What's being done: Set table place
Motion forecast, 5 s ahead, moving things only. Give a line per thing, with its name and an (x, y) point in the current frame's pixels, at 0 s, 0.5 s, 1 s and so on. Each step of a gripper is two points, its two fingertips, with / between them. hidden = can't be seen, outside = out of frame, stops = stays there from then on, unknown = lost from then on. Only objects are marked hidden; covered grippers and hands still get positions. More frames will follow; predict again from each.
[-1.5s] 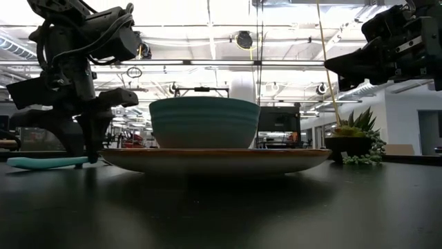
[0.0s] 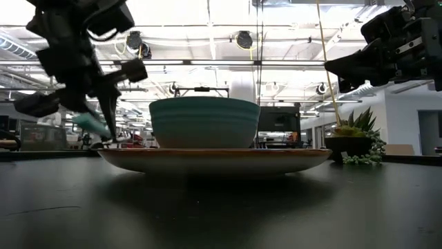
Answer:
teal-handled spoon: (99, 130) (119, 97) (139, 63) (162, 40) (183, 37) (199, 41) (205, 42) (213, 37) (228, 41) (242, 53) (241, 64)
left gripper: (115, 141)/(104, 139) (129, 111)/(120, 111) (143, 80)/(135, 84) (169, 43)/(163, 45) (192, 34)/(187, 34) (208, 37)/(204, 36) (214, 37)/(210, 35) (222, 31)/(219, 29) (234, 40)/(231, 37) (244, 61)/(242, 59) (242, 75)/(239, 72)

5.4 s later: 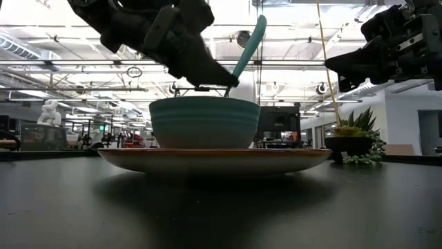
teal-handled spoon: (237, 73) (235, 85) (242, 100) (242, 101) (241, 104) (241, 104) stops
teal ribbed bowl: (204, 124) (204, 124) (199, 124) stops
left gripper: (238, 84)/(235, 81) (231, 95)/(229, 92) (233, 107)/(230, 104) (231, 109)/(229, 106) (229, 112)/(227, 109) (229, 112)/(227, 109) (228, 113)/(227, 110) (226, 114)/(229, 110) (224, 114)/(230, 111) (223, 114)/(230, 111) (227, 103)/(226, 100)

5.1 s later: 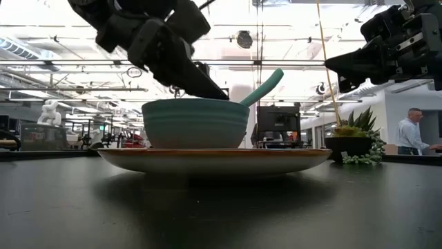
left gripper: (228, 100)/(225, 97) (222, 93)/(222, 91) (220, 71)/(219, 68) (202, 42)/(201, 39) (197, 34)/(195, 32) (193, 33)/(191, 31) (174, 30)/(172, 28) (155, 27)/(154, 25) (142, 29)/(141, 27) (130, 32)/(129, 30) (118, 35)/(117, 33)

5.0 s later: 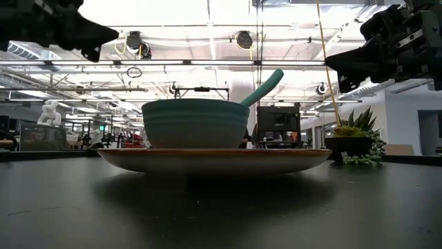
left gripper: (118, 35)/(117, 33) (117, 42)/(116, 39) (115, 48)/(114, 46) (112, 54)/(111, 52) (109, 56)/(108, 54) (107, 57)/(106, 55) (107, 56)/(106, 54) (107, 63)/(106, 61) (105, 75)/(103, 73) (94, 83)/(93, 81) (94, 79)/(93, 77)
right gripper: (325, 62)/(326, 59) (325, 62)/(326, 59) (325, 61)/(326, 58) (324, 59)/(325, 57) (319, 55)/(321, 52) (329, 33)/(330, 29) (339, 29)/(340, 26) (346, 43)/(347, 40) (352, 56)/(353, 54) stops

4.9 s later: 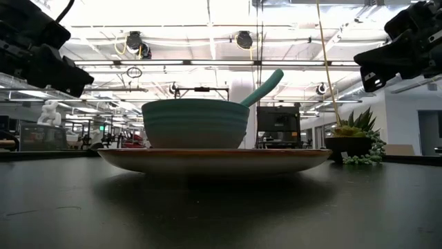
left gripper: (94, 80)/(93, 78) (94, 76)/(93, 74) (93, 71)/(93, 70) stops

